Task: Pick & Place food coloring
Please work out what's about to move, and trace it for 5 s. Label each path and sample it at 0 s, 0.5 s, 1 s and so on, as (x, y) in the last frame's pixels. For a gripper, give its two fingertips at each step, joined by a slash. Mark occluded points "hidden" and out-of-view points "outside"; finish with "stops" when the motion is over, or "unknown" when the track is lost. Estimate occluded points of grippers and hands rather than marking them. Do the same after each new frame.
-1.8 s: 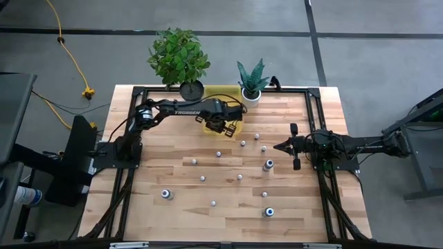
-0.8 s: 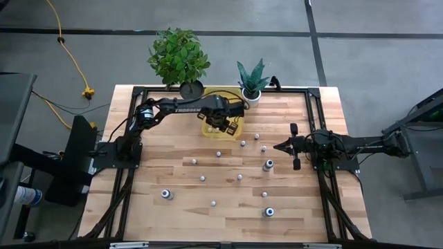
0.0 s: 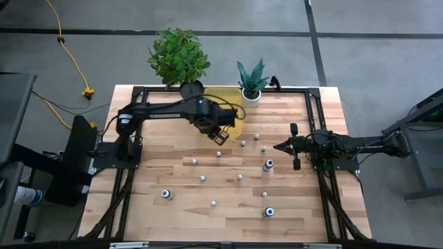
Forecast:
robot's left gripper: (206, 128)/(211, 132) (188, 147)/(193, 151) (190, 159)/(194, 163) (192, 157)/(196, 161) (193, 159)/(196, 163) (193, 159)/(197, 164) (193, 159)/(196, 163) (194, 160)/(195, 161) (197, 159)/(198, 160) (202, 146)/(203, 148) (213, 132)/(214, 132)

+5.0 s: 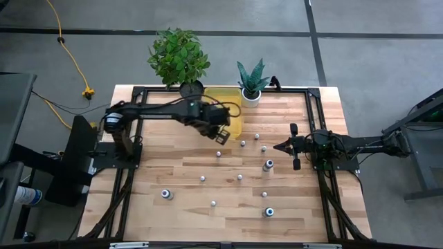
robot's left gripper: (213, 132)/(214, 132) (222, 123)/(223, 124) (221, 127)/(223, 127) (220, 127)/(221, 128) (219, 128)/(220, 129) (220, 129)/(221, 130) (220, 130)/(222, 131) (219, 129)/(223, 131) (222, 123)/(226, 126) (219, 132)/(222, 137) (217, 152)/(219, 157)

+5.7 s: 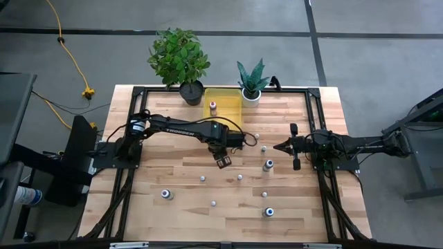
robot's left gripper: (217, 148)/(219, 153) (216, 148)/(220, 152) (218, 151)/(222, 155) (218, 152)/(222, 156) (219, 153)/(220, 154) (221, 148)/(221, 149) (225, 126)/(226, 127) (230, 127)/(231, 127) (225, 124)/(226, 125) (225, 127)/(226, 128) (226, 132)/(227, 133)

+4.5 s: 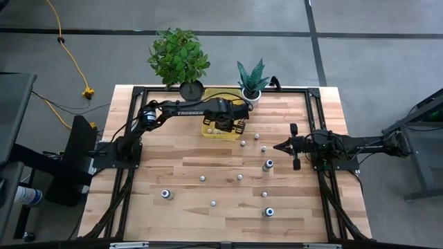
robot's left gripper: (225, 127)/(226, 128) (226, 132)/(227, 133) (225, 132)/(228, 133) (226, 128)/(230, 130) (232, 122)/(235, 124) (220, 131)/(222, 135) (204, 146)/(206, 151) (194, 166)/(196, 170) (200, 173)/(202, 176) (203, 176)/(205, 179) (202, 175)/(205, 179)

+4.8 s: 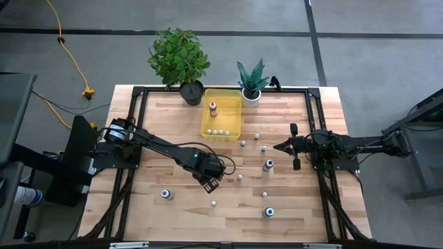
robot's left gripper: (203, 176)/(205, 179) (202, 175)/(204, 179) (201, 175)/(203, 179) (200, 176)/(203, 180) (199, 176)/(201, 180) (199, 176)/(201, 179) (199, 179)/(200, 180) (202, 154)/(202, 154) (215, 128)/(216, 129) (231, 119)/(232, 120) (232, 124)/(233, 125)

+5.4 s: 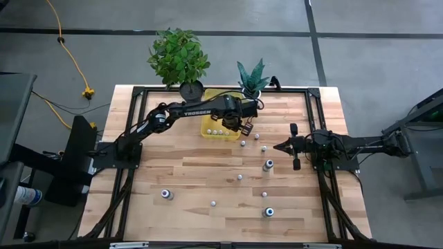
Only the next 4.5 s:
robot's left gripper: (232, 126)/(233, 127) (232, 131)/(233, 131) (231, 132)/(232, 133) (230, 131)/(232, 132) (231, 132)/(234, 134) (231, 131)/(234, 133) (230, 129)/(235, 132) (230, 118)/(235, 122) (223, 138)/(226, 144) (214, 166)/(216, 174)

